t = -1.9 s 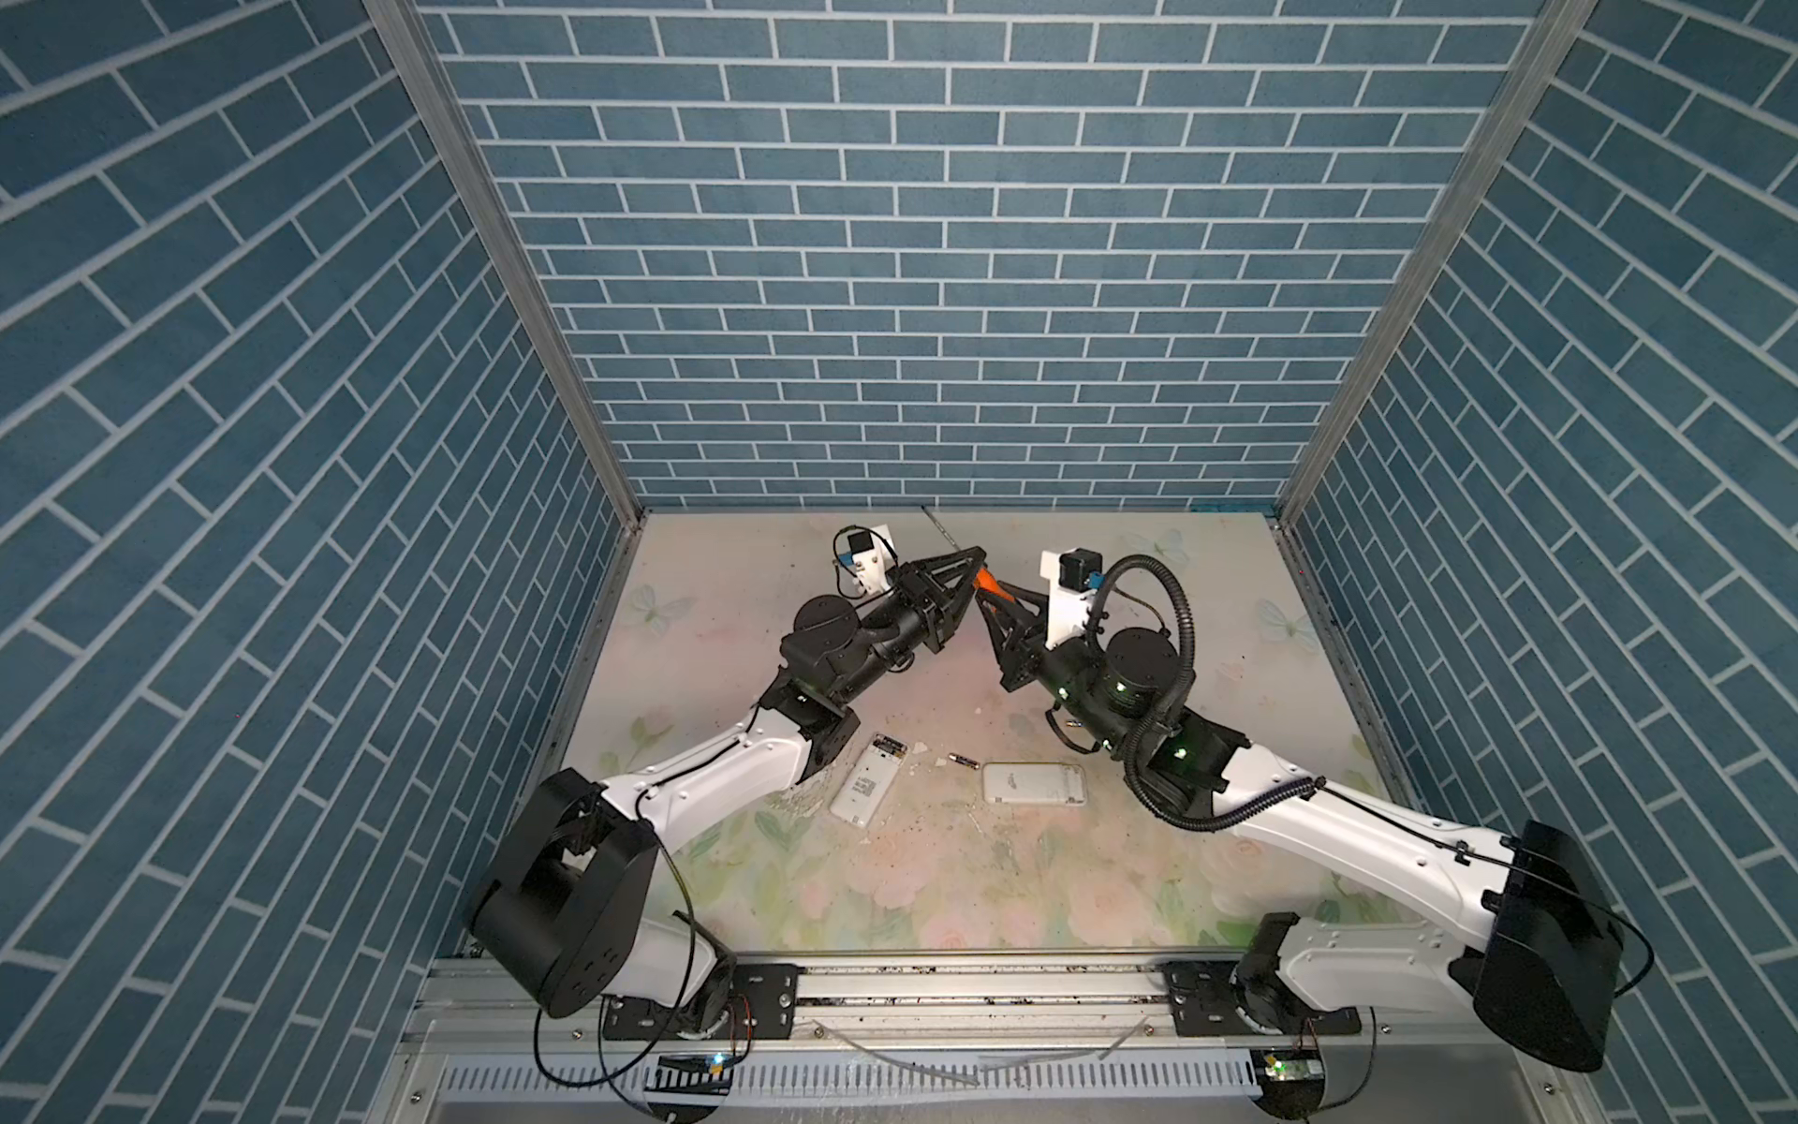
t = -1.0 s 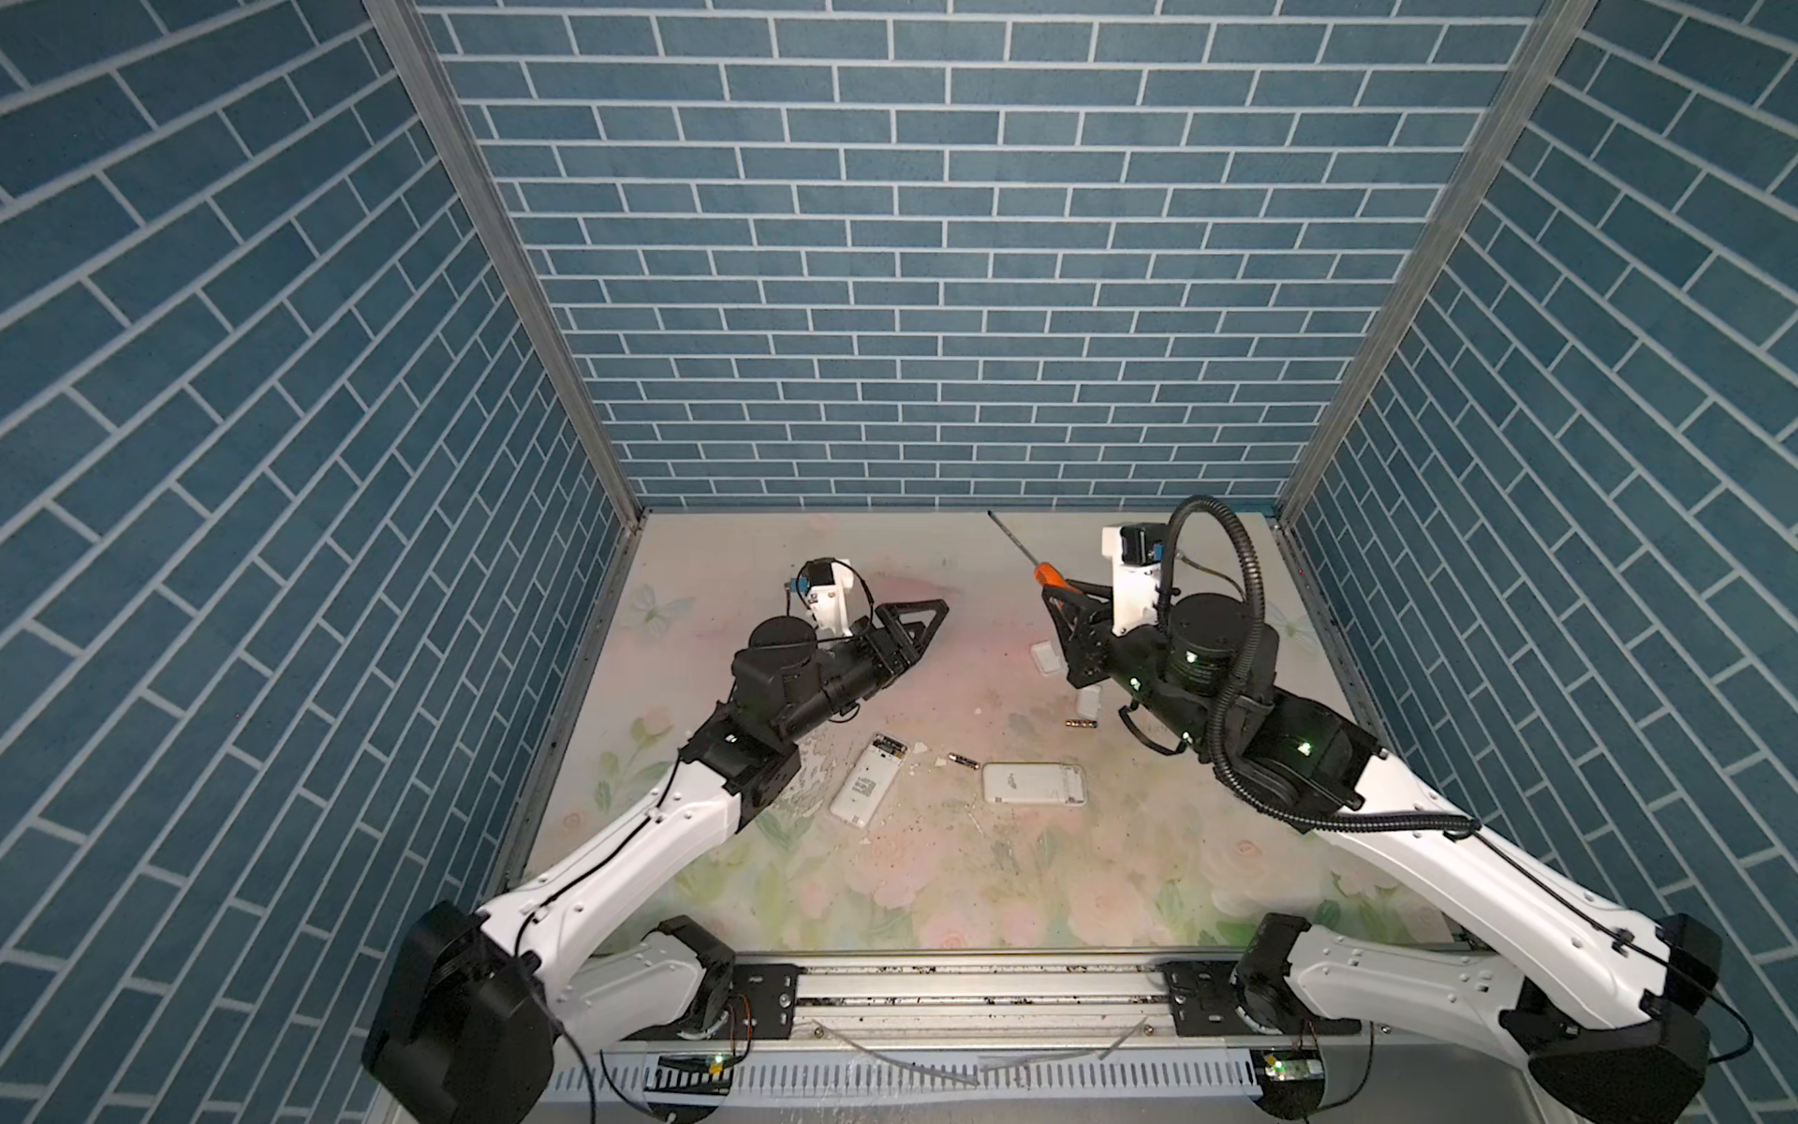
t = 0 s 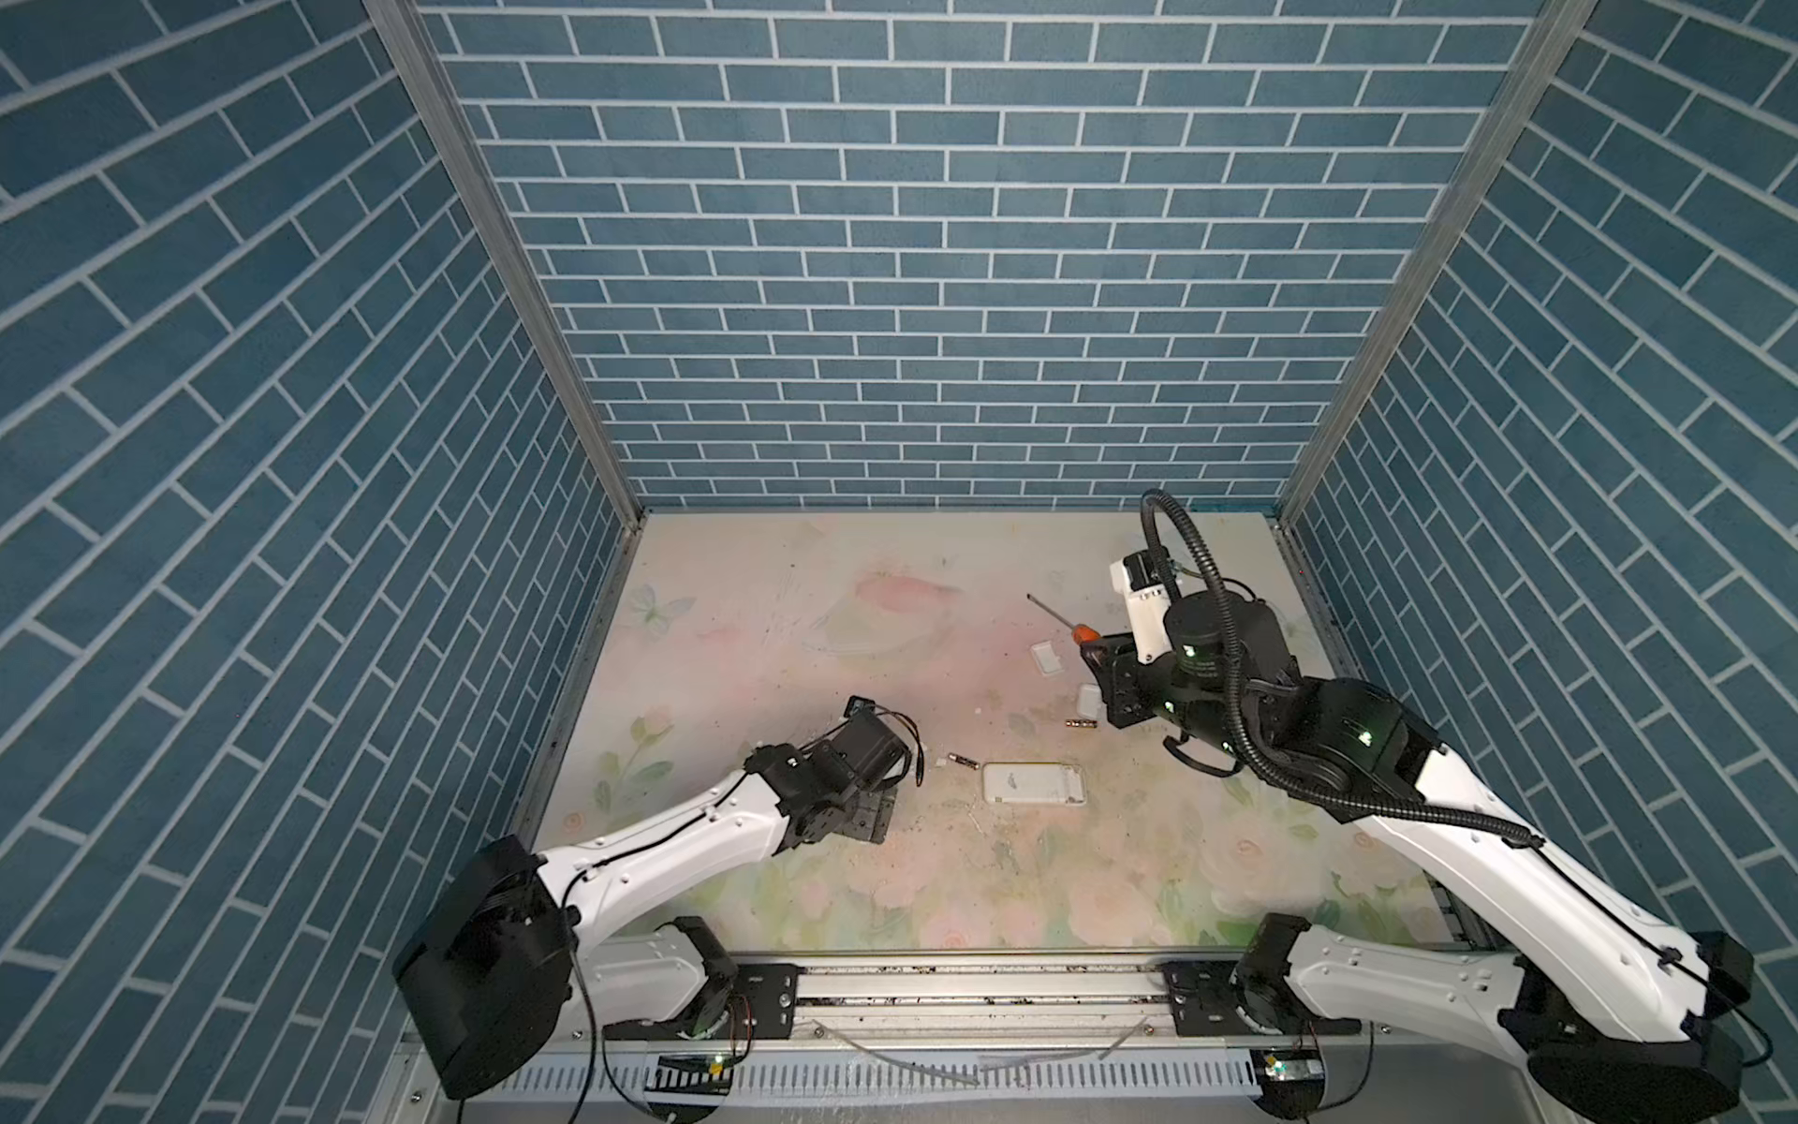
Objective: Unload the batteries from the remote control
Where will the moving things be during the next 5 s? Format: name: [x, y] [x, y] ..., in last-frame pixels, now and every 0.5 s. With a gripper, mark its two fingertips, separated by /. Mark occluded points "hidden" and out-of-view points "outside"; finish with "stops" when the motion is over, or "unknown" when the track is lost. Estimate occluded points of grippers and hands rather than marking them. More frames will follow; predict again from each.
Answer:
orange-handled screwdriver: [1082, 629] [1079, 638] [1076, 645] [1072, 701] [1035, 733] [1006, 762] stops
robot's left gripper: [819, 791]/[878, 807] [844, 800]/[888, 815] [861, 816]/[896, 831] [876, 828]/[909, 847] [881, 822]/[914, 841] stops
robot's right gripper: [1084, 646]/[1103, 640] [1081, 651]/[1099, 646] [1077, 651]/[1096, 649] [1063, 741]/[1079, 750] [1010, 749]/[1024, 761] [998, 759]/[1011, 771] [1002, 774]/[1015, 785] [999, 773]/[1013, 785] stops

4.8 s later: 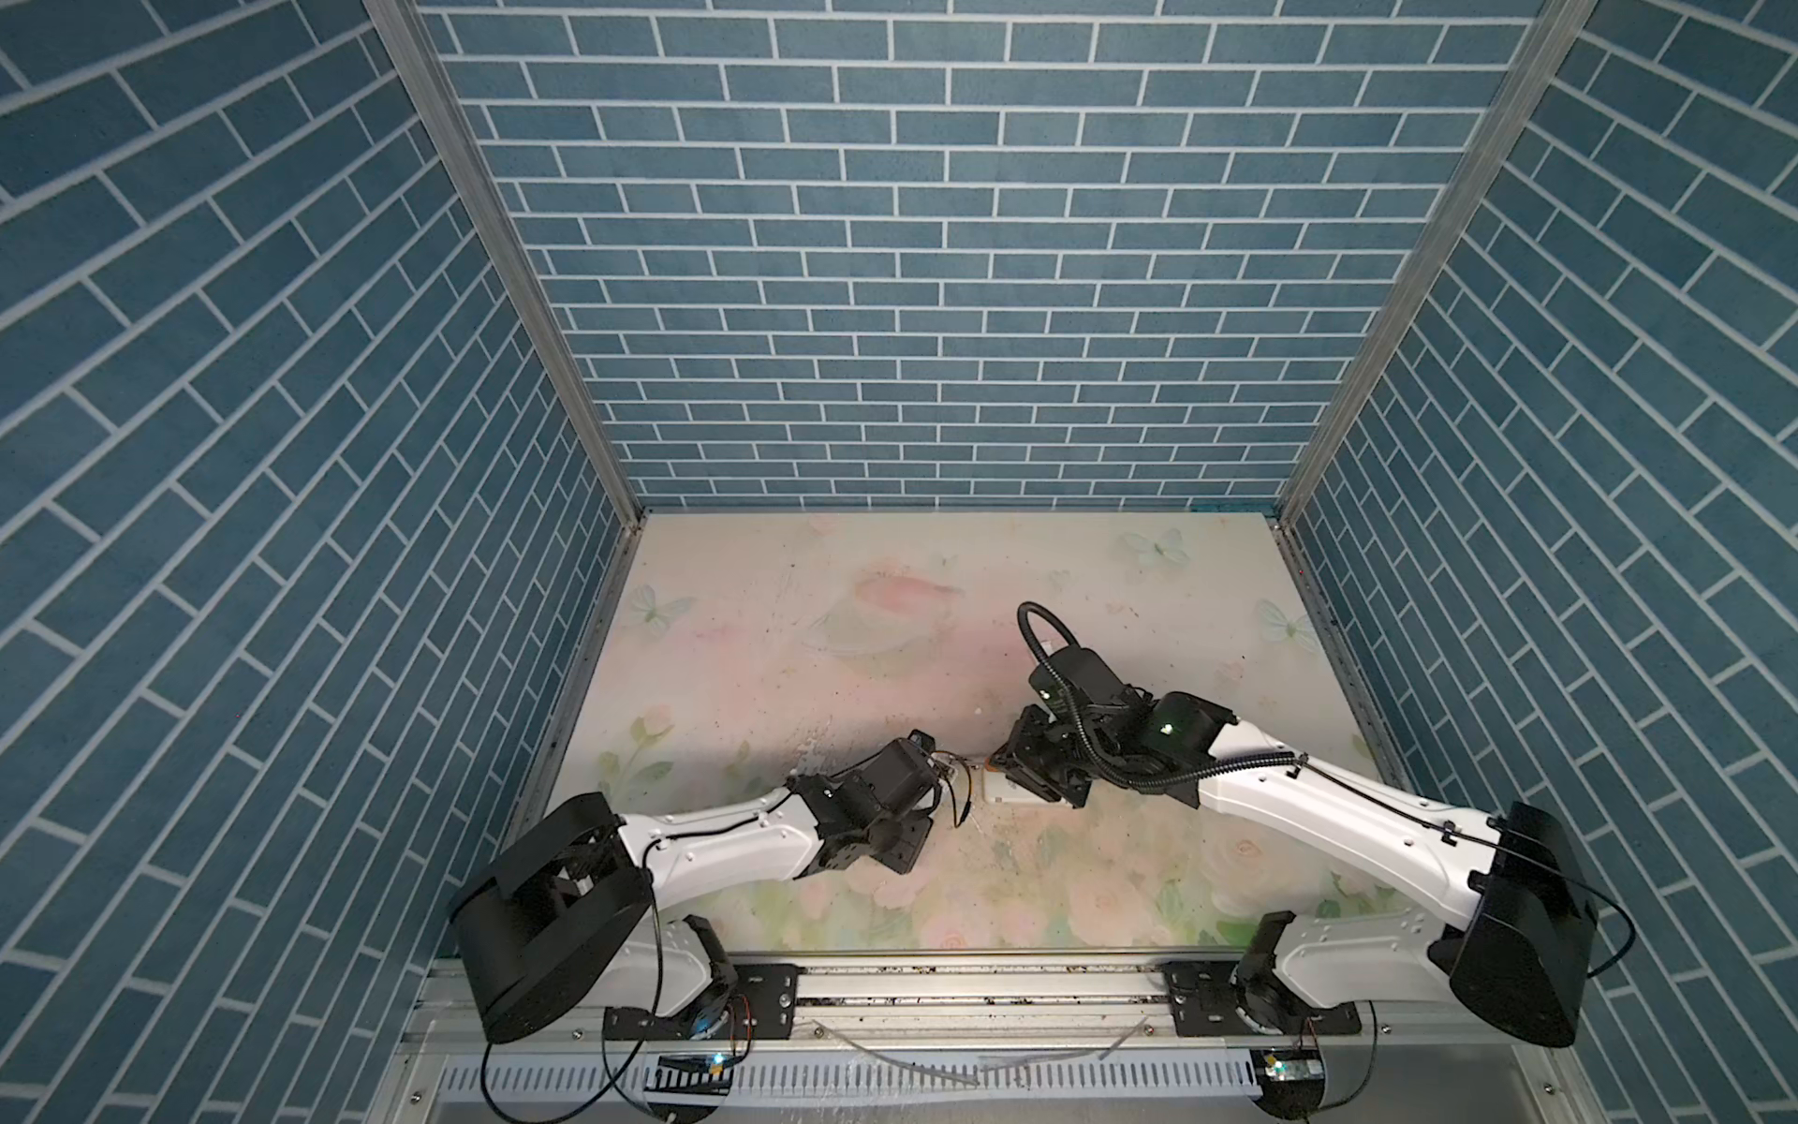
orange-handled screwdriver: [997, 762] [999, 766] [999, 768] [997, 770] [997, 770] [997, 770] [1001, 769] [1003, 752] [1015, 738] [1050, 741] [1096, 750]
robot's left gripper: [890, 820]/[923, 839] [890, 820]/[923, 839] [890, 820]/[923, 839] [890, 820]/[923, 839] [891, 820]/[924, 840] [891, 821]/[924, 841] [890, 821]/[923, 841] [893, 822]/[926, 844] [896, 824]/[928, 846] [908, 838]/[937, 865] [919, 856]/[946, 887]
robot's right gripper: [991, 761]/[1006, 772] [991, 764]/[1006, 774] [993, 770]/[1008, 781] [991, 771]/[1005, 782] [988, 772]/[1002, 782] [987, 770]/[1001, 780] [992, 769]/[1005, 781] [994, 747]/[1007, 758] [1002, 741]/[1016, 751] [1075, 705]/[1090, 713] [1094, 751]/[1110, 755]

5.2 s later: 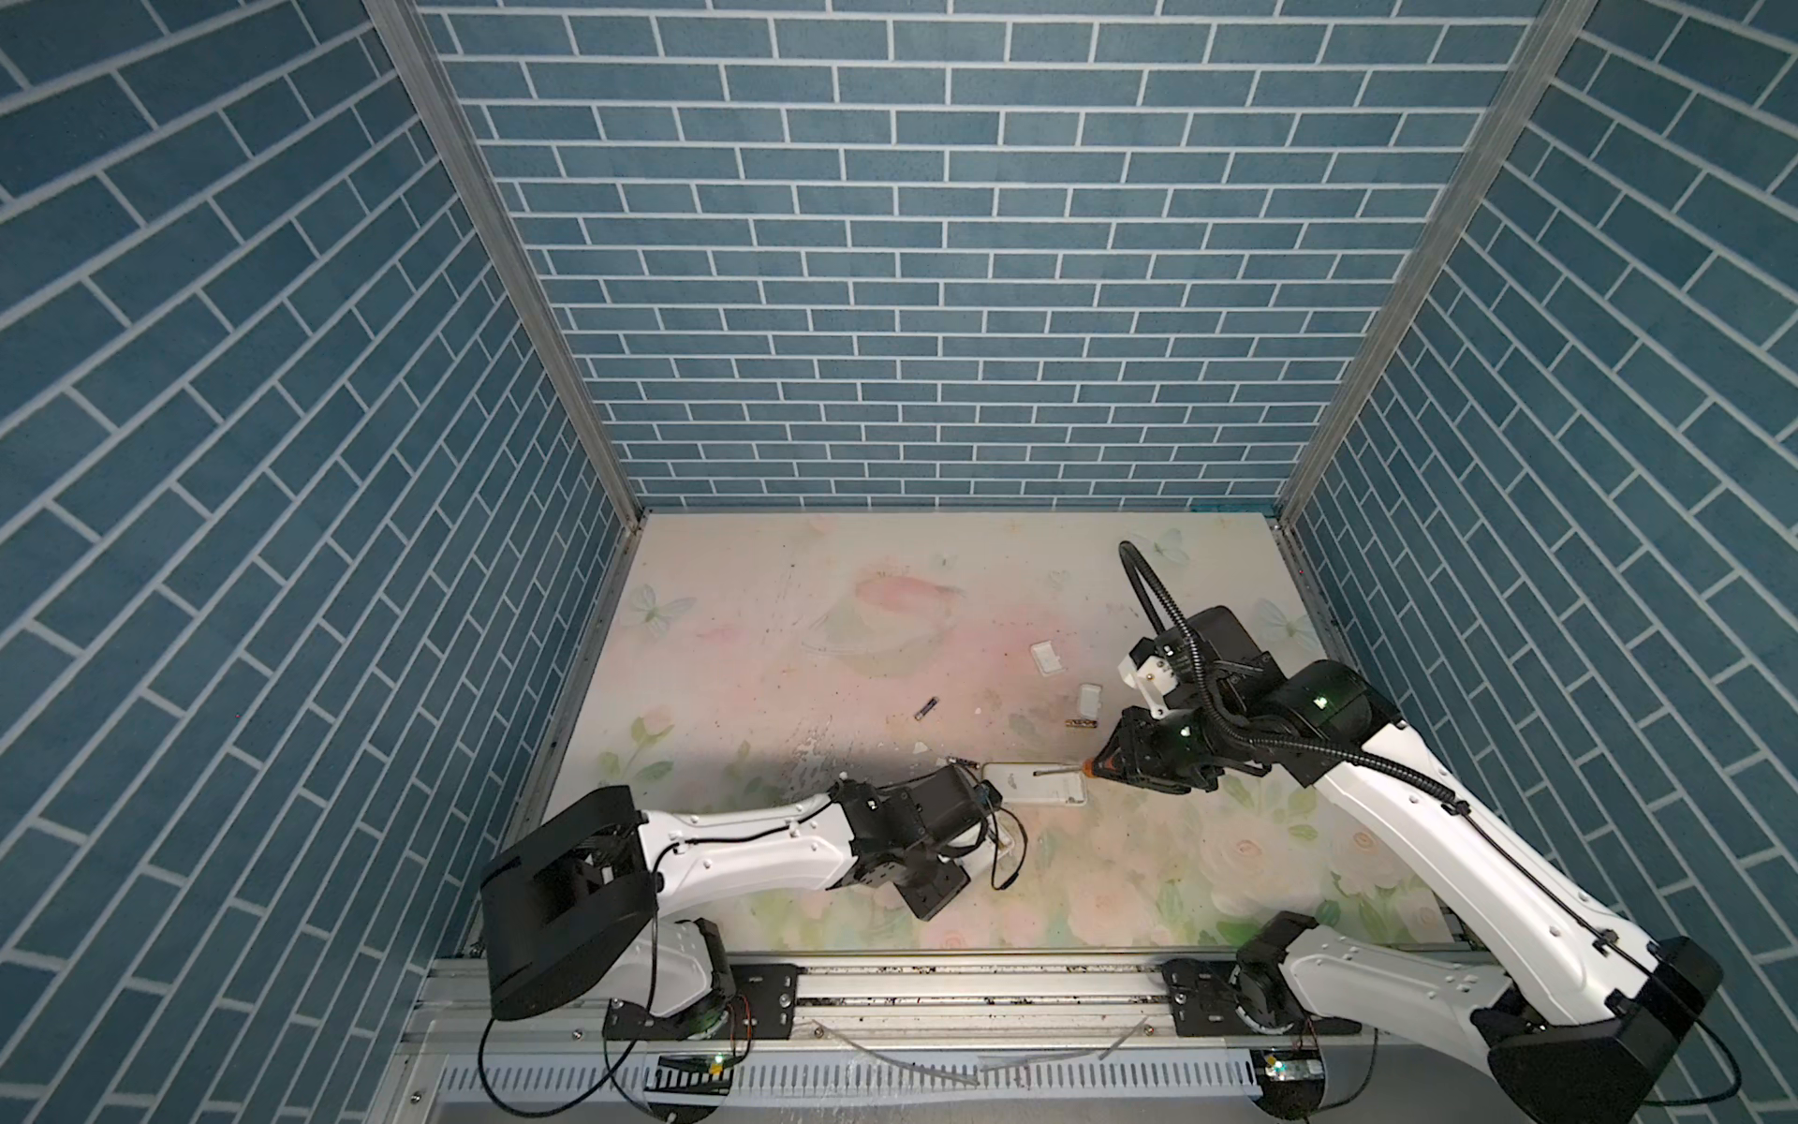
orange-handled screwdriver: [1096, 767] [1090, 809] [1084, 811] [1082, 819] [1082, 825] [1082, 826] [1079, 834] [1079, 835] [1079, 829] [1079, 818] [1083, 806]
robot's right gripper: [1095, 768]/[1112, 772] [1091, 810]/[1107, 812] [1084, 811]/[1099, 812] [1081, 823]/[1096, 822] [1081, 830]/[1095, 828] [1081, 832]/[1095, 831] [1078, 840]/[1092, 840] [1078, 839]/[1092, 840] [1077, 831]/[1091, 832] [1074, 826]/[1088, 827] [1069, 810]/[1083, 811]

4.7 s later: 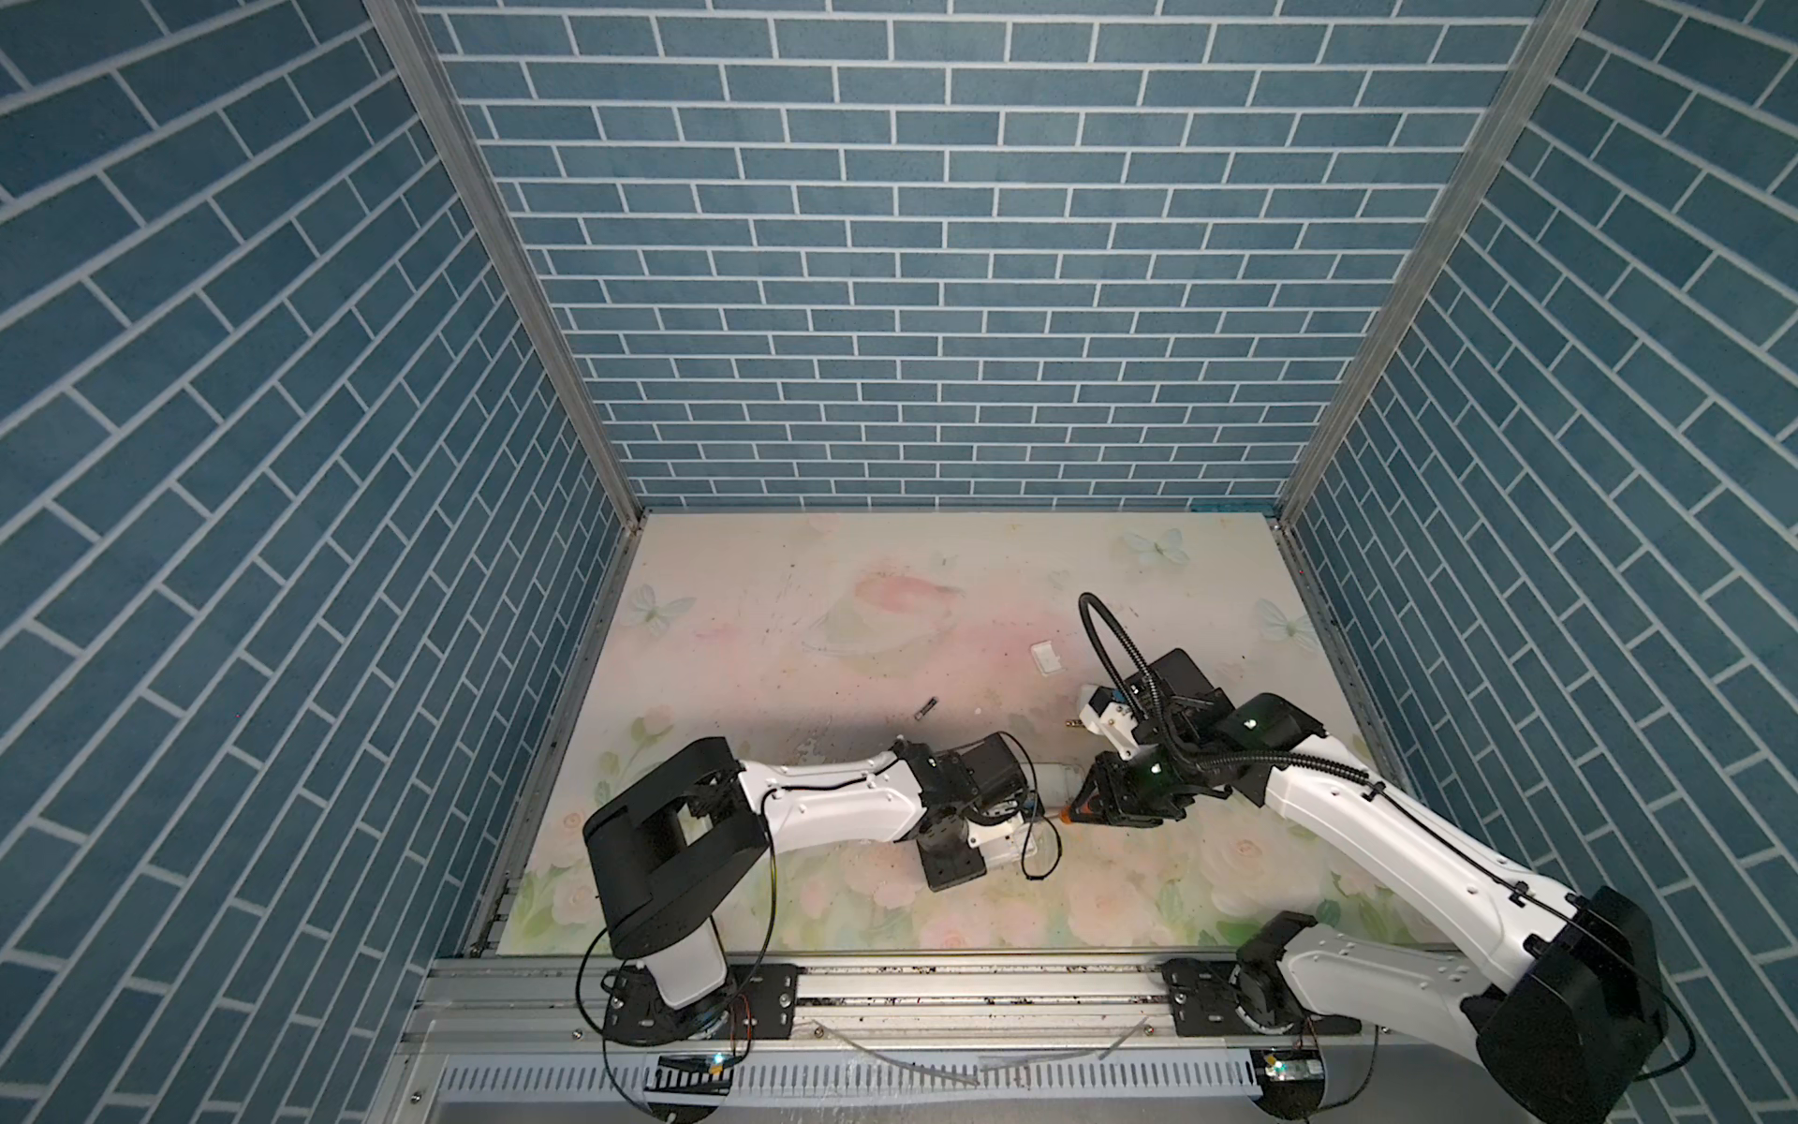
orange-handled screwdriver: [1079, 812] [1085, 801] [1093, 790] [1109, 780] [1134, 749] [1165, 701] [1160, 663] [1138, 683] [1143, 697] [1139, 722] [1135, 733]
robot's left gripper: [952, 838]/[965, 878] [955, 836]/[968, 875] [974, 835]/[987, 875] [975, 836]/[987, 876] [966, 812]/[991, 885] [941, 720]/[991, 786] [869, 671]/[940, 708] [848, 673]/[920, 704] [840, 676]/[912, 707] [833, 680]/[905, 710] [815, 674]/[890, 698]
robot's right gripper: [1070, 816]/[1084, 817] [1069, 810]/[1084, 811] [1092, 785]/[1107, 785] [1114, 785]/[1129, 785] [1124, 774]/[1140, 775] [1161, 710]/[1178, 712] [1153, 664]/[1170, 667] [1129, 680]/[1145, 682] [1136, 699]/[1152, 703] [1138, 726]/[1162, 732] [1136, 726]/[1162, 733]

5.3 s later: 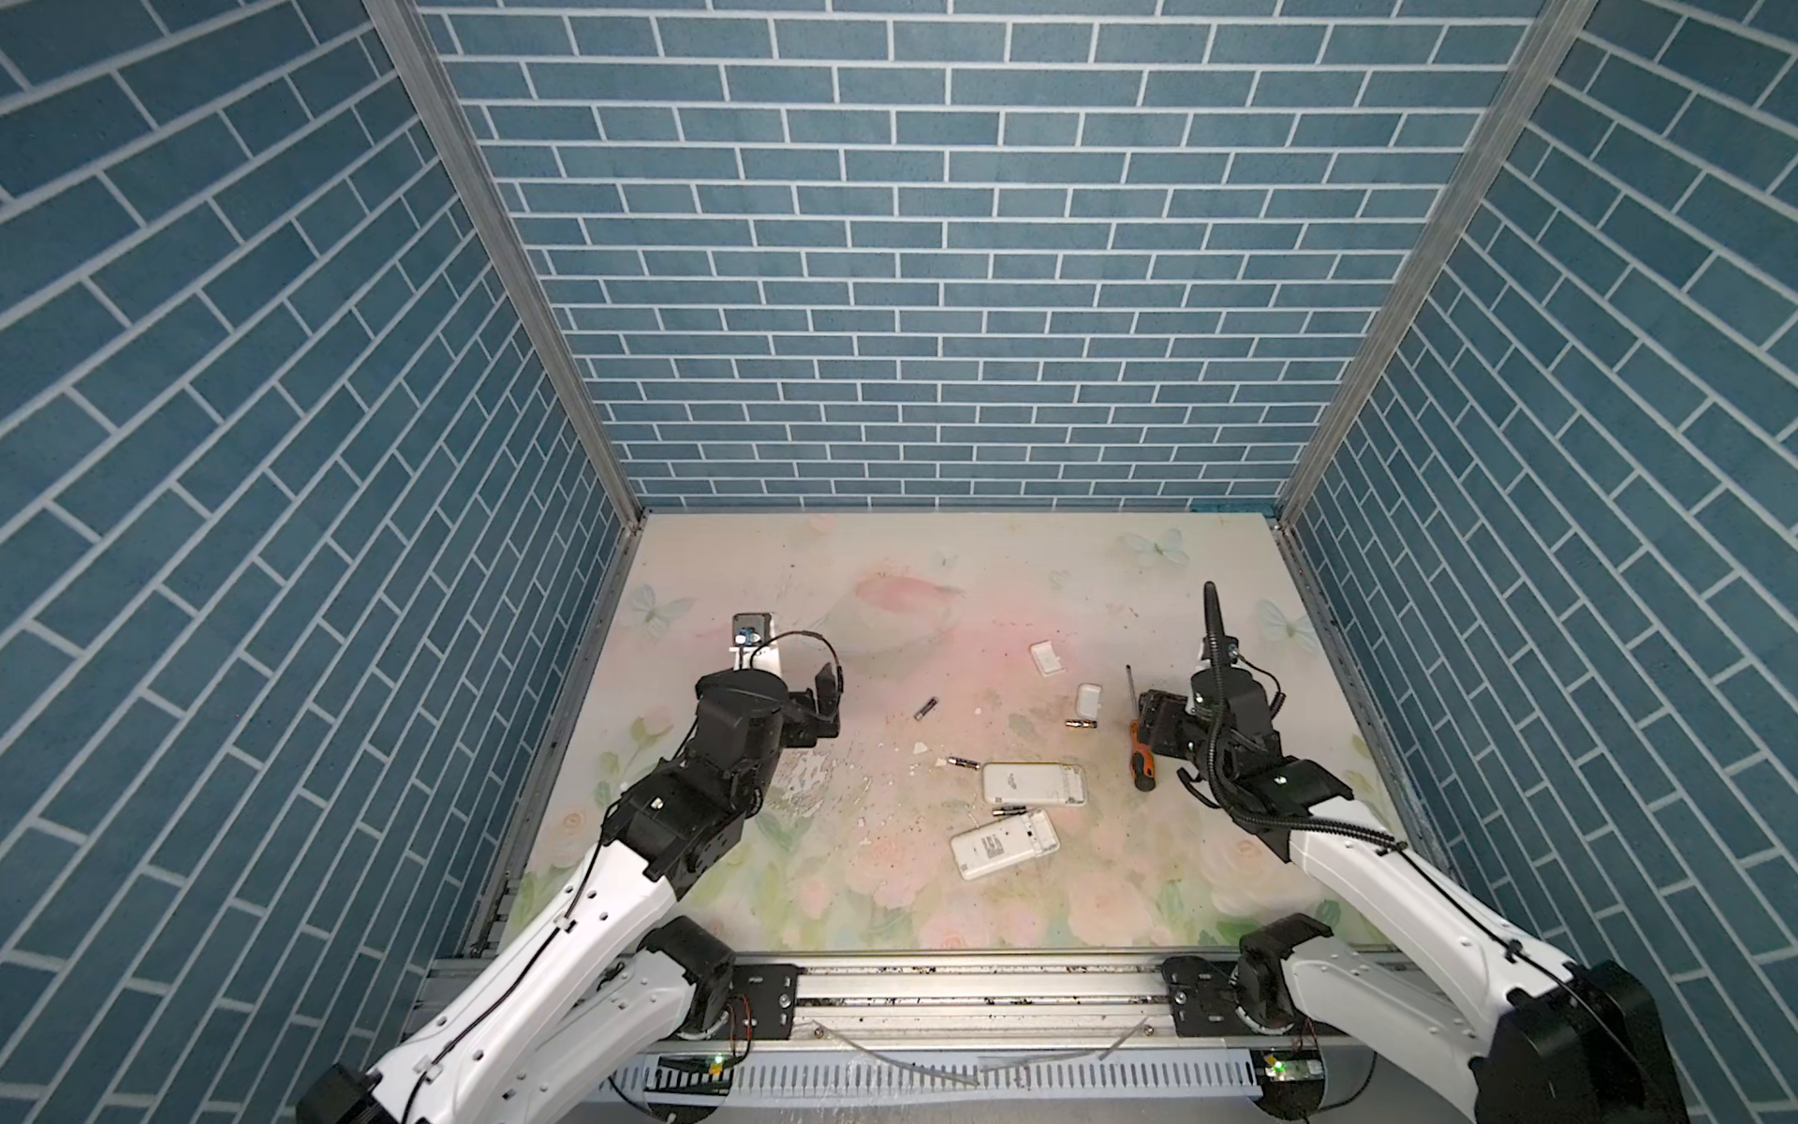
robot's left gripper: [752, 668]/[831, 669] [675, 690]/[750, 675] [662, 677]/[737, 663] [666, 681]/[738, 669] [676, 673]/[746, 663] [681, 675]/[750, 665] stops
robot's right gripper: [1143, 699]/[1193, 710] [1196, 675]/[1276, 684] [1221, 680]/[1300, 695] [1210, 682]/[1287, 695] [1210, 682]/[1286, 695] [1207, 680]/[1279, 692] [1203, 675]/[1270, 686] stops

